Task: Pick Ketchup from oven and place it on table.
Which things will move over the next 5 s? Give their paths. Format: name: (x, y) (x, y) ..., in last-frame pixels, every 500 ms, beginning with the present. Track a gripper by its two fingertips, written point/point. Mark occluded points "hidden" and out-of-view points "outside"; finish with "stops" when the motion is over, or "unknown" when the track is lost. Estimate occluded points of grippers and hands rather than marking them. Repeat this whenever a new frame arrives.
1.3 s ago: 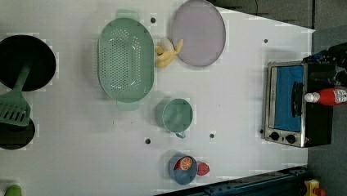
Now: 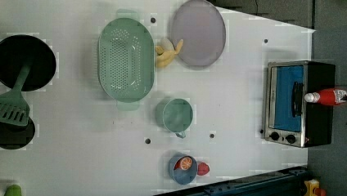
red ketchup bottle: (329, 97) (329, 97) (329, 97) (329, 97) (329, 98) (331, 97) (339, 91) (332, 84) (308, 75) (266, 89) (238, 98)
black robot gripper: outside outside outside outside outside (336, 89)/(336, 111) outside outside (303, 58)/(318, 82) (265, 74)/(280, 94) (237, 86)/(250, 103)

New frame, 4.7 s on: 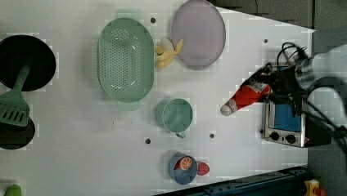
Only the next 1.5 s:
red ketchup bottle: (247, 96) (231, 99) (225, 105) (223, 109)
black robot gripper: (246, 82)/(260, 101) (230, 88)/(242, 105) (225, 92)/(237, 110) (224, 94)/(237, 113)

